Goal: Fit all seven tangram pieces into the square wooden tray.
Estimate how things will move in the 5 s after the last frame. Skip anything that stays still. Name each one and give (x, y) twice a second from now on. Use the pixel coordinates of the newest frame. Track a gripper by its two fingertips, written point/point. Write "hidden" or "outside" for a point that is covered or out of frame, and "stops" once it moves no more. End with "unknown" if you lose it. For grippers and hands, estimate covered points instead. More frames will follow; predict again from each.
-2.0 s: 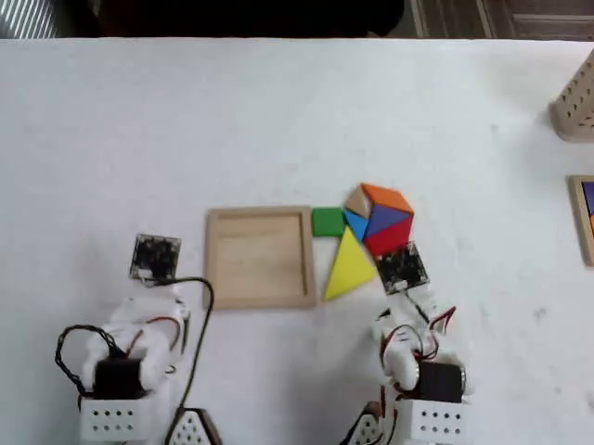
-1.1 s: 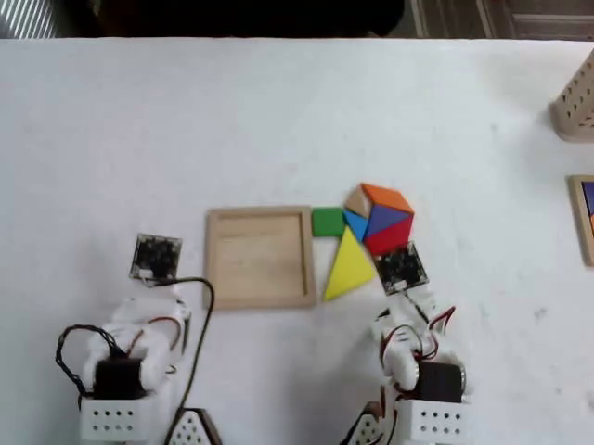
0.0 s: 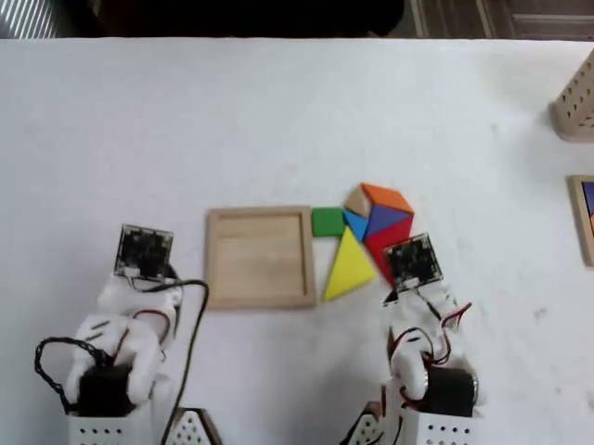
yellow triangle: (348, 267) (348, 267) (348, 267) (348, 267) (348, 267) (350, 268) (351, 268) (352, 263) (337, 253) (274, 245) (267, 252)
left gripper: (148, 269)/(171, 267) (137, 260)/(177, 257) (143, 257)/(184, 258) (149, 255)/(192, 259) (154, 252)/(199, 260) (154, 250)/(200, 256) (154, 248)/(200, 254) (154, 248)/(200, 254) (149, 248)/(196, 253) (127, 248)/(179, 250) (124, 247)/(176, 247)
right gripper: (388, 297)/(408, 286) (388, 297)/(408, 286) (369, 287)/(393, 275) (350, 277)/(377, 265) (330, 267)/(362, 254) (330, 274)/(363, 262) (331, 278)/(364, 268) (336, 271)/(363, 262) (326, 261)/(348, 252) (270, 259)/(290, 244) (263, 264)/(289, 246)

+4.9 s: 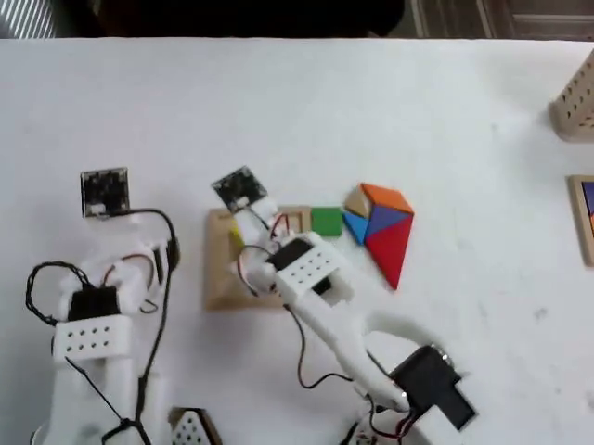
yellow triangle: (266, 252) (269, 252) (269, 252) (269, 252) (269, 252) (269, 252) (268, 261) (266, 271) (266, 271) hidden hidden
left gripper: (124, 247)/(176, 247) (130, 246)/(182, 246) (163, 239)/(212, 244) (215, 222)/(258, 239) (239, 211)/(267, 221) (256, 226)/(275, 237) (257, 233)/(278, 241) (258, 239)/(280, 245) (256, 257)/(274, 271) (269, 270)/(287, 284) (266, 264)/(286, 276)
right gripper: (258, 269)/(282, 250) (294, 255)/(324, 238) (362, 281)/(392, 267) (374, 287)/(405, 278) (379, 287)/(409, 279) (379, 287)/(409, 279) (379, 287)/(409, 279) (379, 287)/(409, 279) (379, 287)/(409, 279) (382, 286)/(414, 279) (401, 280)/(436, 278)

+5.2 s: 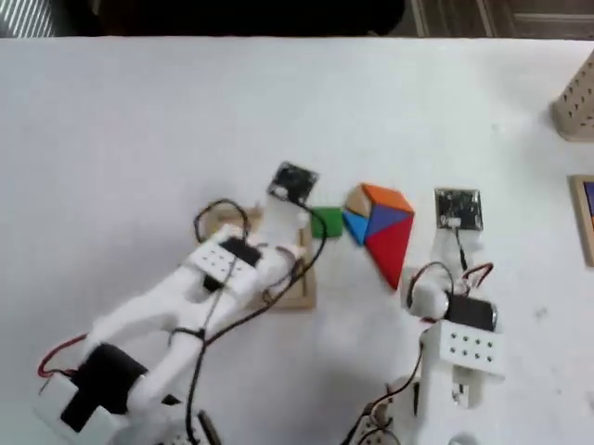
yellow triangle: hidden (260, 257) (261, 252) (264, 237) (267, 222) stops
red triangle: (391, 248) (391, 248) (391, 248) (391, 248) (391, 248) (391, 248) (391, 248) (390, 247) (389, 246) (387, 242) (385, 237)
orange parallelogram: (387, 197) (387, 197) (387, 197) (387, 197) (387, 197) (387, 197) (387, 197) (387, 197) (387, 194) (388, 191) (389, 185)
square wooden tray: (260, 258) (260, 258) (260, 258) (264, 254) (267, 250) stops
left gripper: (265, 261)/(286, 273) (257, 239)/(277, 248) (229, 250)/(248, 256) (246, 243)/(264, 248) (262, 235)/(281, 241) (231, 237)/(256, 244) (187, 241)/(221, 249) (151, 245)/(195, 253) (145, 247)/(202, 248) (141, 248)/(207, 246) (142, 248)/(207, 246)
right gripper: (408, 278)/(445, 278) (408, 278)/(445, 278) (408, 278)/(445, 278) (408, 278)/(445, 278) (408, 278)/(445, 278) (415, 270)/(453, 268) (423, 259)/(462, 255) (422, 249)/(462, 244) (387, 243)/(427, 237) (368, 238)/(408, 233) (370, 237)/(413, 231)

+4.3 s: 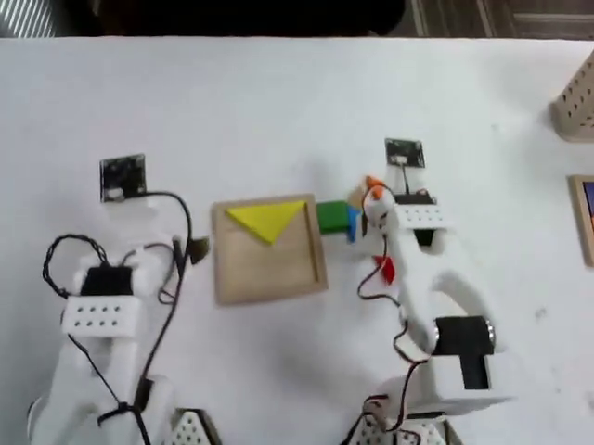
red triangle: (388, 245) (386, 239) (384, 233) (382, 227) (382, 227) (387, 226) (395, 226) (401, 223) (407, 214) (427, 218) (435, 218)
small blue triangle: (355, 222) (355, 216) (354, 210) (353, 204) stops
small tan triangle: (359, 197) (357, 193) (355, 188) (353, 184) stops
orange parallelogram: (387, 193) (389, 187) (390, 182) (392, 176) (392, 176) (392, 174) (392, 170) stops
right gripper: (367, 239)/(407, 234) (369, 237)/(411, 232) (372, 235)/(415, 230) (375, 234)/(420, 228) (360, 229)/(403, 226) (364, 218)/(404, 221) (372, 228)/(409, 228) (379, 228)/(414, 228) (384, 202)/(418, 204) (403, 222)/(439, 209) (410, 230)/(451, 216)

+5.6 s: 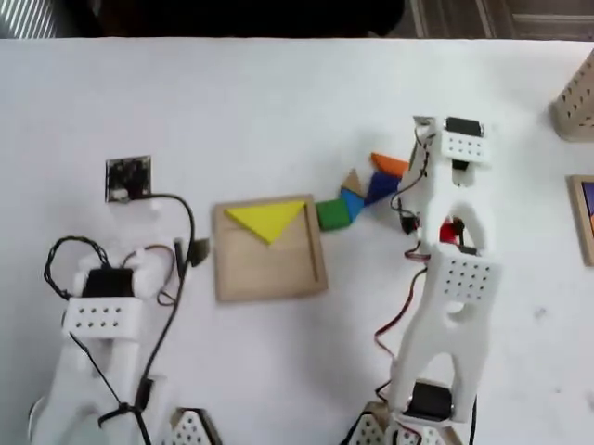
red triangle: (433, 216) (428, 205) (423, 196) (422, 196) (422, 196) (430, 227) (438, 266) (439, 273) (439, 273) (433, 284) (410, 316)
left gripper: (144, 250)/(208, 246) (144, 250)/(208, 245) (144, 249)/(206, 245) (146, 249)/(196, 248) (147, 249)/(187, 251) (151, 249)/(182, 252) stops
right gripper: (409, 230)/(459, 225) (414, 227)/(451, 218) (418, 220)/(445, 208) (417, 198)/(443, 190) (417, 177)/(440, 172) (423, 204)/(442, 198) (435, 241)/(452, 235) (444, 248)/(460, 245) (452, 248)/(468, 248) (457, 268)/(473, 266) (435, 313)/(453, 298)

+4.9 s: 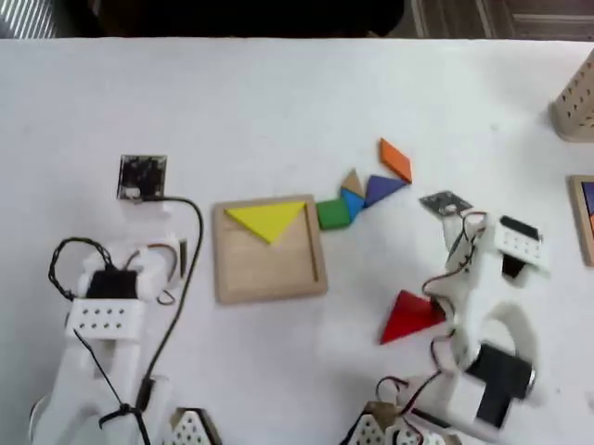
red triangle: (410, 316) (410, 316) (408, 316) (407, 315) (398, 314) (382, 313) (371, 312) (367, 307) (368, 307) (394, 322) (419, 334)
right gripper: (438, 311)/(459, 299) (422, 317)/(430, 297) (422, 320)/(427, 298) (421, 323)/(424, 299) (416, 321)/(419, 295) (391, 322)/(393, 294) (376, 321)/(376, 292) (370, 316)/(370, 285) (375, 315)/(377, 281) (375, 311)/(383, 277) (377, 313)/(394, 280)

